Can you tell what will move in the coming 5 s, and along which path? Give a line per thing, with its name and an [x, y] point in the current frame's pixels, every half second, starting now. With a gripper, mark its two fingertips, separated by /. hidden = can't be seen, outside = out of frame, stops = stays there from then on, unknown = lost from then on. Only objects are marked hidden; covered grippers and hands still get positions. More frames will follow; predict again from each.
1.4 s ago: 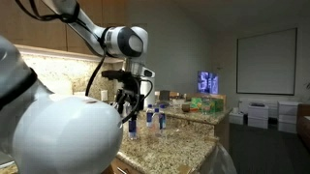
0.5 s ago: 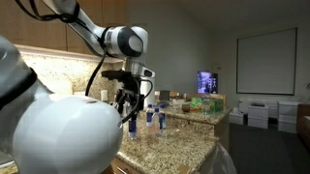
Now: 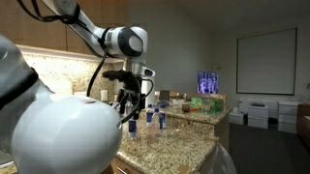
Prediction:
water bottle with blue label: [132, 126] [132, 126] [132, 126] [132, 126] [132, 126] [131, 126] [132, 126] [142, 117] [157, 103] [178, 108] [203, 125]
gripper: [135, 120]/[123, 114] [148, 107]/[135, 105] [140, 108]/[129, 105] [138, 111]/[127, 109] [139, 110]/[128, 108] [134, 113]/[128, 113] [132, 113]/[128, 113] [141, 106]/[137, 107] [158, 88]/[154, 88] [178, 92]/[173, 92] [205, 109]/[198, 108]

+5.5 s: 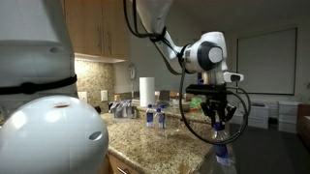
water bottle with blue label: [221, 146] [217, 160] [213, 165] [210, 167] [207, 169] hidden hidden hidden hidden hidden hidden
gripper: [222, 130]/[215, 128] [220, 145]/[213, 142] [213, 150]/[207, 146] [212, 156]/[207, 152] [213, 162]/[208, 157] [214, 169]/[208, 164] outside/[207, 166] [227, 172]/[209, 160] [220, 121]/[203, 115] [173, 89]/[161, 86] [148, 100]/[136, 98]

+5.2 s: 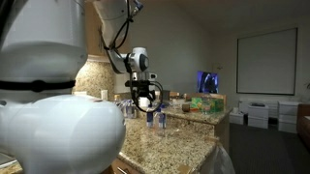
gripper: [151, 107]/[138, 106] [158, 108]/[146, 110] [158, 111]/[147, 112] [159, 109]/[149, 110] [157, 112]/[151, 113] [151, 115]/[143, 114] [150, 115]/[142, 114] [159, 109]/[151, 109] [158, 111]/[149, 109] [168, 114]/[160, 112] [162, 114]/[155, 110]

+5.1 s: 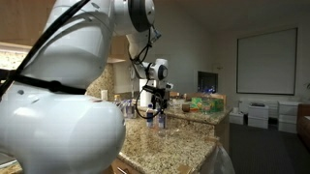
clear bottle with blue cap: [159, 123] [159, 123] [160, 122] [173, 116] [199, 118] [224, 133] [222, 149] [214, 162] [212, 169] [217, 170] hidden
gripper: [162, 114]/[155, 110] [162, 114]/[157, 111] [160, 113]/[157, 112] [173, 105]/[170, 105] [198, 102]/[194, 102] [229, 118]/[223, 116] [224, 139]/[219, 136] [221, 151]/[216, 146] [220, 164]/[216, 159] [224, 169]/[220, 163] [226, 170]/[219, 161]

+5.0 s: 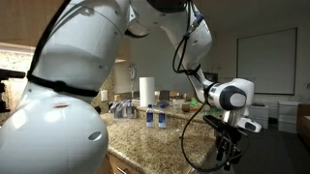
water bottle with blue label: [162, 117] [162, 117] [162, 117] [162, 117] [162, 117] [162, 117] [162, 117] [165, 120] [174, 127] [175, 131] [175, 133]
gripper: [226, 170]/[219, 161] [234, 151]/[222, 140] [202, 104]/[192, 98] [173, 96]/[165, 92] [168, 98]/[159, 98] [170, 101]/[161, 102] [166, 109]/[158, 109] [168, 108]/[164, 108] [177, 103]/[177, 103] [172, 101]/[169, 101] [172, 96]/[165, 96]

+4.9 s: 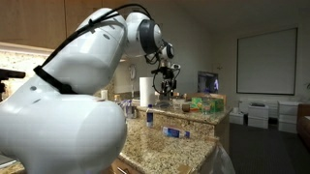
gripper: [172, 96]/[166, 96] [166, 99]/[158, 99] [159, 102]/[150, 101] [158, 103]/[149, 101] [156, 103]/[147, 101] [156, 103]/[146, 101] [152, 107]/[142, 105] [152, 107]/[143, 105] [153, 109]/[144, 107] [157, 109]/[147, 109] [155, 108]/[149, 108]

